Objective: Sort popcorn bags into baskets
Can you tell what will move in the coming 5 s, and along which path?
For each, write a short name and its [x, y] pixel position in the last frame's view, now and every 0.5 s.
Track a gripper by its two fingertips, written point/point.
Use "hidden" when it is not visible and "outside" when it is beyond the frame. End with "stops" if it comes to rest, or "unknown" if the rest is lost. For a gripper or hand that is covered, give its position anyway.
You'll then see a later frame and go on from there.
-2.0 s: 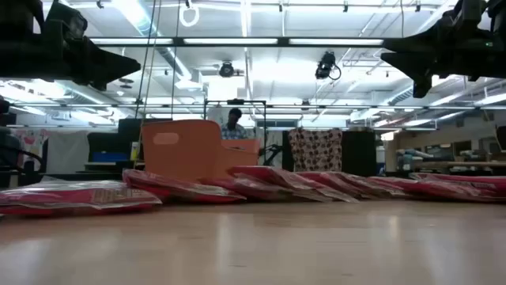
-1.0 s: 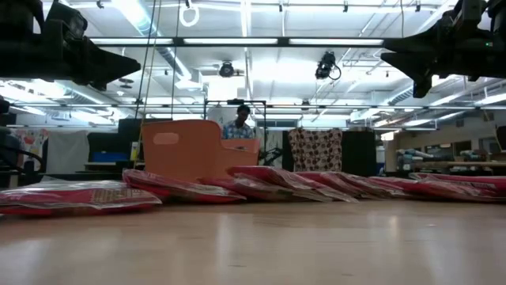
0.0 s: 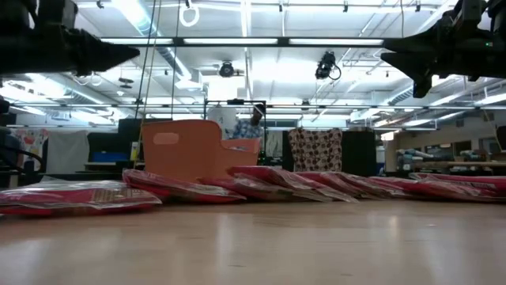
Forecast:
red popcorn bag: [182, 188] [182, 188] [182, 188] [182, 188] [182, 188] [182, 188] [182, 188] [177, 144] [233, 93] [232, 92] [207, 130]
robot's left gripper: [140, 53]/[139, 52] [139, 60]/[136, 55] [140, 88]/[137, 83] [126, 120]/[117, 115] [134, 135]/[115, 136] [153, 153]/[125, 163] [153, 171]/[127, 184] [144, 117]/[143, 117] [220, 45]/[220, 45] [230, 77]/[230, 77] [206, 116]/[207, 116]
robot's right gripper: [383, 46]/[380, 56] [383, 44]/[380, 54] [388, 27]/[384, 38] [374, 47]/[370, 58] [370, 47]/[365, 58] [349, 38]/[346, 48] [346, 34]/[343, 44] [350, 23]/[345, 34] [351, 21]/[345, 32] [351, 22]/[346, 31] [350, 28]/[345, 35]

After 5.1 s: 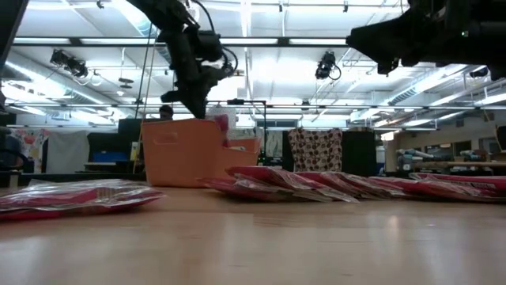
red popcorn bag: [286, 181] [286, 181] [286, 181] [287, 181] [287, 181] [276, 169] [255, 149] [235, 129] hidden hidden hidden
robot's left gripper: [202, 122]/[203, 122] [205, 130]/[211, 128] [254, 109]/[252, 109] [263, 145]/[247, 153] [253, 160]/[234, 174] [244, 173]/[242, 174] [245, 104]/[245, 104] [228, 99]/[228, 99] [196, 124]/[196, 124] [199, 126]/[207, 125] [226, 109]/[219, 108]
robot's right gripper: [350, 34]/[345, 41] [354, 49]/[348, 55] [365, 55]/[357, 59] [362, 60]/[357, 64] [360, 42]/[355, 48] [360, 41]/[355, 47] stops

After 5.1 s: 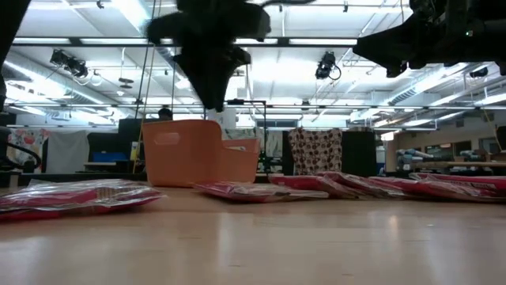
red popcorn bag: [71, 199] [71, 199] [73, 199] [95, 196] [178, 134] [247, 87] hidden hidden hidden hidden hidden
red popcorn bag: [318, 186] [318, 186] [318, 186] [318, 186] [318, 186] [318, 186] [318, 186] [318, 186] [318, 186] [315, 180] [303, 147]
red popcorn bag: [364, 184] [364, 184] [364, 184] [364, 184] [364, 184] [364, 184] [364, 184] [364, 184] [364, 184] [367, 184] [381, 180]
robot's left gripper: [218, 111]/[208, 111] [104, 145]/[54, 152] [53, 178]/outside [55, 198]/[22, 208] [108, 138]/[108, 138] [234, 73]/[234, 73] [205, 109]/[205, 109] [207, 117]/[216, 115] [273, 115]/[271, 119] [277, 171]/[264, 181] [293, 191]/[280, 200]
robot's right gripper: [356, 42]/[352, 48] [356, 42]/[352, 48] [356, 42]/[352, 48] [356, 42]/[352, 48] [356, 42]/[352, 48] [356, 42]/[352, 48] [356, 42]/[352, 48] [357, 40]/[352, 47] [359, 49]/[356, 53] [377, 45]/[373, 51] [376, 55]/[371, 62]

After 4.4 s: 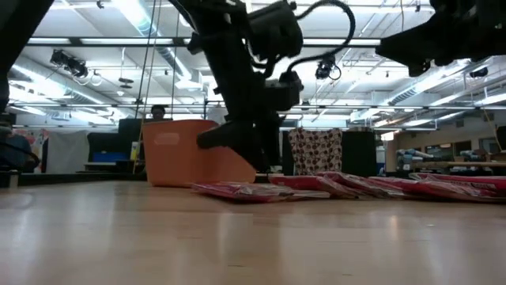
red popcorn bag: [318, 186] [305, 154] [293, 121] [280, 89] [223, 125] hidden hidden hidden hidden hidden hidden
red popcorn bag: [256, 192] [254, 192] [251, 192] [249, 192] [249, 192] [249, 192] [249, 192] [249, 192] [249, 192] [247, 189] [242, 184]
red popcorn bag: [364, 184] [378, 181] [392, 178] [406, 174] [401, 176] stops
robot's left gripper: [277, 165]/[266, 174] [296, 184]/[282, 196] [284, 158]/[283, 159] [260, 92]/[260, 92] [199, 125]/[201, 125] [200, 131]/[209, 131] [263, 113]/[264, 111] [265, 131]/[251, 135] [229, 172]/[202, 183] [219, 180]/[193, 190] [200, 193]/[191, 197]
robot's right gripper: [378, 44]/[374, 50] [376, 54]/[372, 61] [375, 56]/[371, 62] [376, 55]/[371, 61] [376, 53]/[372, 60] [378, 50]/[373, 58] [377, 53]/[371, 61] [375, 52]/[370, 59] stops

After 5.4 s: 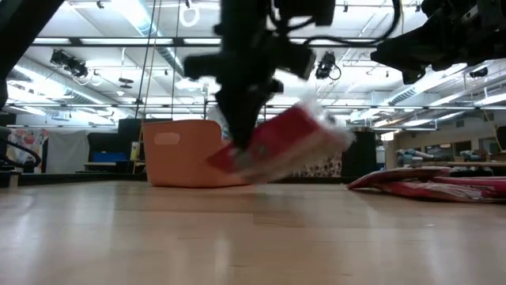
red popcorn bag: [280, 144] [256, 97] [219, 142] hidden hidden hidden hidden hidden hidden hidden hidden
robot's left gripper: [240, 150]/[239, 150] [246, 96]/[247, 96] [200, 138]/[201, 138] [207, 135]/[215, 136] [273, 97]/[275, 92] [284, 107]/[282, 106] [253, 124]/[251, 123] [233, 96]/[233, 95] [203, 109]/[201, 110] [190, 84]/[189, 81] [182, 70]/[179, 65]
robot's right gripper: [375, 49]/[369, 56] [374, 52]/[369, 59] [374, 54]/[369, 61] [374, 54]/[369, 61] [375, 65]/[370, 71] [366, 90]/[363, 92] [360, 98]/[357, 101] [361, 96]/[357, 99] [344, 89]/[342, 94] [339, 123]/[336, 124] [384, 153]/[375, 147]

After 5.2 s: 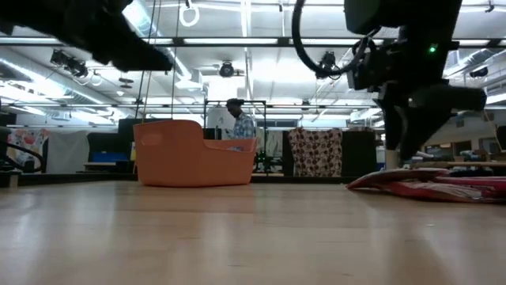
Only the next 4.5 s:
red popcorn bag: [399, 177] [398, 177] [393, 180] [311, 136] [241, 89] [221, 74] [216, 71] [212, 67] [204, 62] [196, 53]
robot's left gripper: [173, 66]/[171, 61] [165, 54]/[163, 48] [165, 55]/[162, 48] [162, 61]/[160, 52] [144, 36]/[139, 28] [167, 53]/[170, 44] [194, 69]/[198, 54] [210, 75]/[217, 68] [208, 61]/[209, 59] [198, 56]/[198, 52]
robot's right gripper: [404, 162]/[390, 152] [405, 178]/[392, 164] [402, 178]/[402, 178] [314, 103]/[314, 103] [245, 39]/[245, 39] [236, 37]/[236, 37] [235, 39]/[235, 39] [231, 33]/[231, 33] [241, 26]/[241, 23] [248, 33]/[240, 14]

